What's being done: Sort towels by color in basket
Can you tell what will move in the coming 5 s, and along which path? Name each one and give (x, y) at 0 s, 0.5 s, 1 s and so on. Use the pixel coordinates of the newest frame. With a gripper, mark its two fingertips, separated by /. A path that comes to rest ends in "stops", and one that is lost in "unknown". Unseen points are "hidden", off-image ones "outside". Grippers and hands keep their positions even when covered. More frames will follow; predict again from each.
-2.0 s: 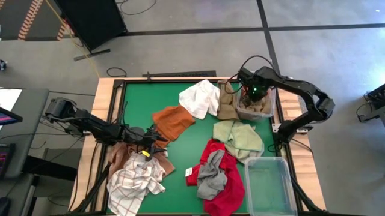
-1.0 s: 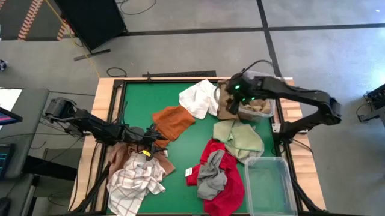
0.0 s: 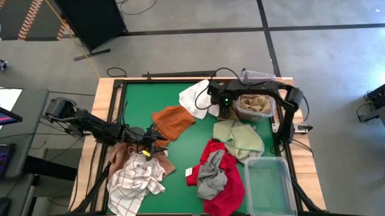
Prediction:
khaki brown towel: (227, 103) (226, 104) (227, 108) (242, 85) (254, 86) (256, 90) (256, 93) stops
robot's left gripper: (168, 141)/(168, 149) (168, 141)/(168, 149) (168, 141)/(168, 149) (168, 140)/(168, 148) (168, 139)/(168, 148) (168, 139)/(168, 147) (168, 139)/(168, 147) (169, 139)/(168, 147) (172, 128)/(173, 137) (168, 118)/(171, 127) (170, 122)/(172, 133)
robot's right gripper: (224, 111)/(225, 104) (224, 112)/(225, 110) (225, 108)/(225, 107) (238, 87)/(238, 87) (253, 86)/(253, 85) (254, 91)/(255, 91) (255, 98)/(256, 97) (254, 101)/(258, 98) (248, 100)/(255, 93) (241, 112)/(247, 103) (236, 127)/(239, 117)

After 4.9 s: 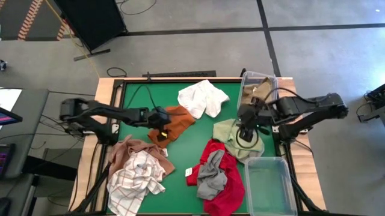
rust orange towel: (171, 124) (179, 129) (187, 134) (204, 144) (221, 153) (237, 163) (243, 169) (241, 169) (240, 171) (234, 170) (226, 162)
robot's left gripper: (169, 121)/(171, 131) (174, 129)/(174, 133) (185, 136)/(185, 137) (198, 144)/(198, 144) (211, 149)/(211, 149) (232, 157)/(232, 158) (237, 161)/(237, 161) (238, 161)/(237, 161) (238, 164)/(238, 164) (237, 162)/(236, 164) (238, 155)/(234, 161)
robot's right gripper: (236, 125)/(240, 115) (236, 133)/(240, 122) (238, 140)/(241, 129) (249, 151)/(252, 140) (259, 158)/(263, 148) (265, 166)/(269, 156) (260, 163)/(263, 151) (248, 160)/(251, 148) (239, 161)/(241, 149) (237, 156)/(237, 154) (254, 153)/(254, 153)

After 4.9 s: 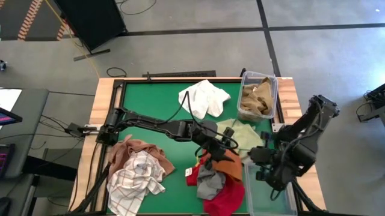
rust orange towel: (226, 164) (226, 159) (223, 156) (220, 154) (218, 152) (218, 151) (226, 148) (235, 154) (242, 162) (245, 166) (245, 165)
robot's left gripper: (238, 157)/(235, 162) (222, 156)/(217, 161) (211, 156)/(207, 161) (207, 157)/(203, 162) (202, 155)/(198, 161) (195, 155)/(192, 160) (196, 154)/(193, 160) (197, 153)/(193, 158) (197, 153)/(193, 158) (200, 153)/(197, 158) (210, 148)/(206, 154)
robot's right gripper: (249, 152)/(249, 152) (243, 167)/(244, 159) (230, 163)/(232, 149) (224, 158)/(227, 146) (222, 154)/(225, 145) (223, 147)/(223, 147) (241, 141)/(241, 141) (258, 160)/(258, 160) (272, 183)/(272, 182) (268, 188)/(268, 187) (264, 186)/(264, 184)

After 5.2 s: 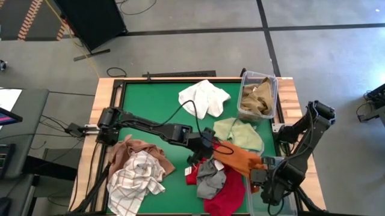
rust orange towel: (244, 164) (244, 163) (245, 163) (246, 164) (248, 165) (254, 173) (257, 177) (257, 179) (258, 179) (259, 179) (263, 189)
robot's left gripper: (214, 147)/(210, 155) (226, 156)/(220, 167) (231, 149)/(228, 161) (232, 148)/(230, 156) (231, 155)/(231, 155) (236, 154)/(236, 154) (240, 156)/(240, 156) (239, 158)/(239, 158) (239, 157)/(239, 158) (238, 150)/(234, 157) (207, 146)/(203, 153)
robot's right gripper: (262, 184)/(262, 182) (261, 184)/(261, 182) (258, 184)/(258, 182) (257, 183)/(257, 181) (258, 180)/(258, 177) (257, 182)/(259, 170) (243, 162)/(247, 151) (239, 156)/(243, 145) (241, 152)/(241, 151) (250, 156)/(250, 156) (268, 183)/(268, 182)

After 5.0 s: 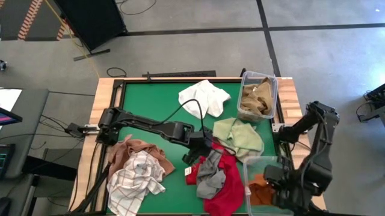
gray towel: (211, 176) (211, 176) (211, 176) (211, 176) (211, 176) (211, 176) (212, 176) (212, 174) (212, 169) (211, 163) (209, 160)
robot's left gripper: (207, 146)/(203, 153) (198, 156)/(192, 162) (197, 166)/(190, 172) (200, 173)/(193, 178) (210, 178)/(203, 184) (213, 182)/(205, 189) (219, 178)/(210, 187) (219, 175)/(214, 181) (217, 170)/(217, 171) (215, 154)/(214, 154) (210, 157)/(210, 157)
robot's right gripper: (268, 183)/(268, 182) (258, 193)/(258, 192) (256, 192)/(256, 191) (258, 196)/(259, 192) (257, 202)/(259, 192) (260, 191)/(263, 182) (254, 183)/(255, 174) (249, 176)/(249, 166) (239, 170)/(239, 160) (224, 171)/(223, 160) (215, 165)/(216, 154)

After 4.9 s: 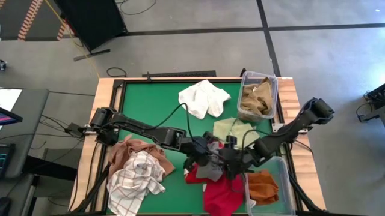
gray towel: (209, 159) (206, 163) (204, 166) (203, 167) (203, 165) (207, 156) (217, 136) (226, 117) (236, 105) (246, 94) (254, 85)
robot's left gripper: (212, 156)/(212, 156) (204, 159)/(204, 159) (200, 161)/(200, 161) (201, 163)/(201, 163) (202, 163)/(202, 163) (204, 148)/(201, 153) (190, 130)/(188, 137) (184, 129)/(183, 136) (182, 134)/(180, 142) stops
robot's right gripper: (216, 163)/(217, 153) (213, 171)/(213, 161) (211, 180)/(209, 167) (204, 172)/(205, 158) (201, 163)/(201, 162) (202, 149)/(202, 149) (215, 129)/(215, 128) (228, 113)/(228, 113) (246, 85)/(246, 85) (270, 75)/(271, 75) (260, 86)/(260, 85)

